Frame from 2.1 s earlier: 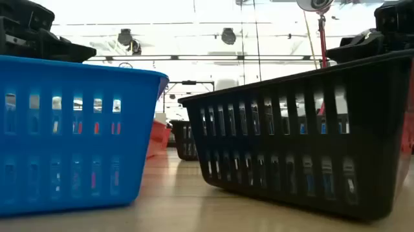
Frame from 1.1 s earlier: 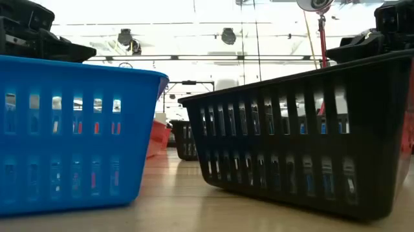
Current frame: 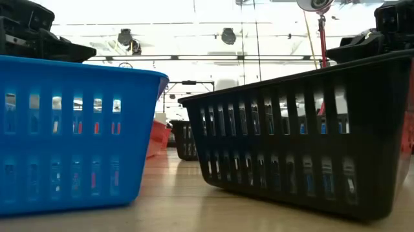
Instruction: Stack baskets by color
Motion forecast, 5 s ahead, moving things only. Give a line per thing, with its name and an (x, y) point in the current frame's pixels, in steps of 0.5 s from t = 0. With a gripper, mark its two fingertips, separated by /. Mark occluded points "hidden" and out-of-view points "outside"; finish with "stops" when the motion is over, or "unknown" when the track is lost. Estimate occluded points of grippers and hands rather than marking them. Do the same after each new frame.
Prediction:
robot's left gripper: (94, 53)/(92, 53) (94, 53)/(92, 53) (94, 53)/(92, 53) (94, 53)/(92, 53) (94, 51)/(92, 51) (95, 51)/(93, 50) (94, 53)/(92, 51) (94, 47)/(92, 46) outside outside outside
robot's right gripper: (327, 56)/(327, 56) (327, 56)/(327, 56) (327, 56)/(327, 56) (327, 54)/(327, 54) (326, 41)/(326, 41) (317, 7)/(317, 7) outside outside outside outside outside

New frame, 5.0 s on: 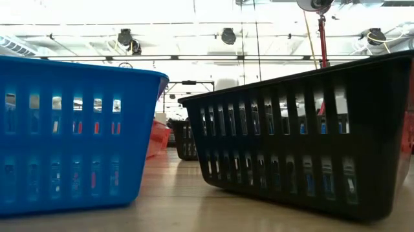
blue plastic basket: (294, 142) (294, 142) (294, 142) (294, 142) (294, 142) (293, 138) (289, 118) (286, 75) (284, 26) (275, 8) (279, 10)
robot's right gripper: outside (287, 59)/(287, 59) (290, 99)/(290, 99) (294, 119)/(289, 119) (293, 133)/(289, 131) (290, 131)/(290, 131) (290, 100)/(290, 100) (286, 53)/(286, 53) outside outside outside

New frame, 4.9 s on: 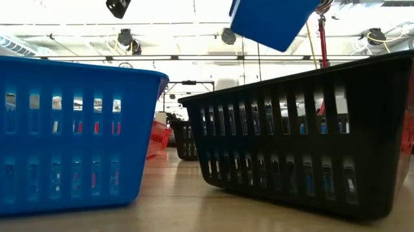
blue plastic basket: (278, 6) (286, 30) (294, 53) (298, 77) (301, 88) (304, 99) (303, 99) (304, 113) (303, 120) (304, 131) (304, 136)
robot's right gripper: outside outside (310, 40)/(310, 40) (302, 54)/(302, 54) (303, 73)/(303, 73) (300, 77)/(300, 77) (298, 77)/(298, 77) (302, 91)/(302, 91) (300, 98)/(297, 94) (299, 100)/(293, 94) (295, 61)/(289, 60)

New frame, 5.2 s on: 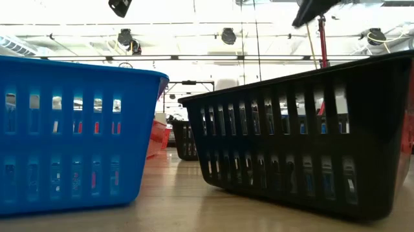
robot's left gripper: outside outside outside outside (9, 32)/outside (9, 21)/outside outside outside outside outside outside
robot's right gripper: (301, 21)/(294, 26) outside outside outside outside outside outside outside stops

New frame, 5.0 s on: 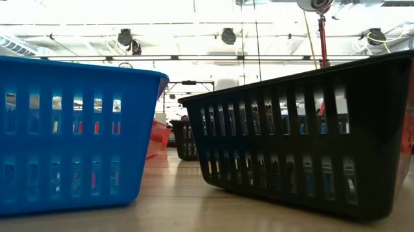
black plastic basket: hidden hidden hidden (122, 18) (185, 18) (205, 39) (211, 66) (205, 79) (203, 91) (203, 103) (203, 116)
robot's left gripper: outside outside outside outside outside (205, 19)/(205, 19) (212, 52)/(212, 52) (207, 59)/(208, 59) (206, 77)/(206, 78) (204, 86)/(204, 87) (207, 98)/(208, 102)

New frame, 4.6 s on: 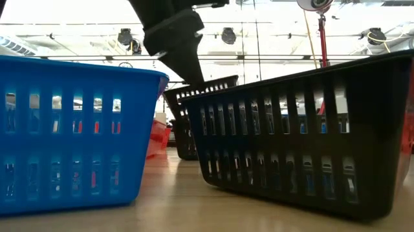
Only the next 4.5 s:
black plastic basket: (202, 106) (203, 119) (203, 132) (203, 136) stops
robot's left gripper: (203, 91)/(204, 91) (206, 100)/(208, 105) (220, 71)/(225, 73) (213, 46)/(218, 45) (195, 57)/(200, 57) (189, 58)/(193, 58) (189, 57)/(193, 56) (197, 52)/(201, 51) (215, 35)/(219, 31) (222, 28)/(226, 23)

